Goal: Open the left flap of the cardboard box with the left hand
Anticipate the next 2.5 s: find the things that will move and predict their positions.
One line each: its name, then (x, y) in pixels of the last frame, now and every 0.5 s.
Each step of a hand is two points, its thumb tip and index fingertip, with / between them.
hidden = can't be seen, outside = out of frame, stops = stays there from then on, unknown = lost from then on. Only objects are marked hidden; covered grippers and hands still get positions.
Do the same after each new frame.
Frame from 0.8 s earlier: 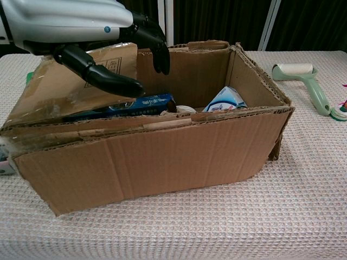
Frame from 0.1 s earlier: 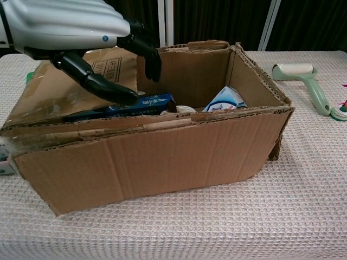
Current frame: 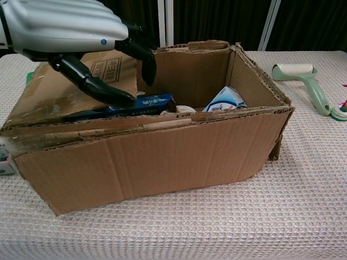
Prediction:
cardboard box flap: (76, 86) (53, 65) (22, 51) (10, 56) (8, 72) (9, 77)
brown cardboard box: (149, 125) (141, 125) (134, 126) stops
left robot hand: (134, 102)/(150, 84) (106, 76)/(118, 53) (63, 37)/(76, 8) outside outside outside

